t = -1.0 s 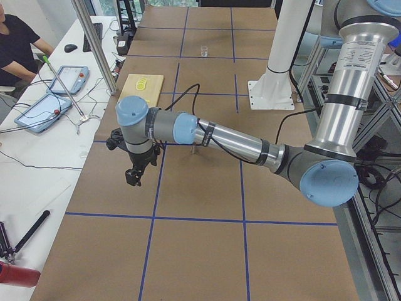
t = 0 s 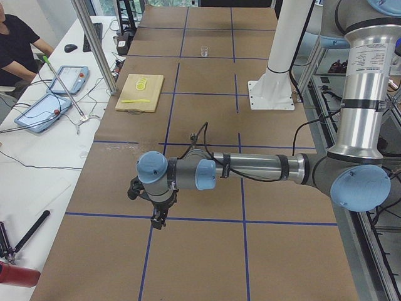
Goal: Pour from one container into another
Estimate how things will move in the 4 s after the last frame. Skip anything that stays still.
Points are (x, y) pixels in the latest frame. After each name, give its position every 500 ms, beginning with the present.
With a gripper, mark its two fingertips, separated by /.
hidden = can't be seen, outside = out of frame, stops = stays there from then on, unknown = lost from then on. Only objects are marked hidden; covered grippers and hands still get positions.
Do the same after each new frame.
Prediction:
robot's left gripper: (163, 224)/(174, 202) (172, 233)/(182, 211) (172, 230)/(179, 207) (171, 227)/(176, 204) (170, 225)/(175, 202) stops

